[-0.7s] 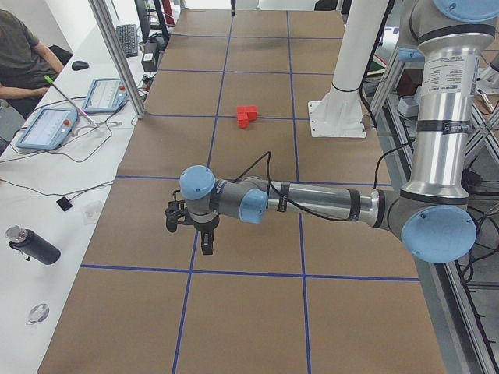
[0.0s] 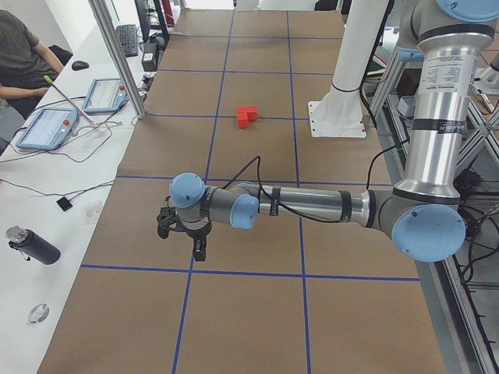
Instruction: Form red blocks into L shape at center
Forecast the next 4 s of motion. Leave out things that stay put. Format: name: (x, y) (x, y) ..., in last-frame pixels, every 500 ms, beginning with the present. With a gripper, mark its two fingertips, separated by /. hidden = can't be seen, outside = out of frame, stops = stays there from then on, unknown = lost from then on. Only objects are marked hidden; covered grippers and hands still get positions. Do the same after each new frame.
robot's left gripper: (203, 256)/(205, 230) (199, 250)/(201, 224) (201, 242)/(202, 216) (200, 239)/(201, 213) (199, 237)/(201, 212) (199, 236)/(201, 210) (198, 235)/(201, 210) (197, 231)/(200, 206) (196, 228)/(199, 203)

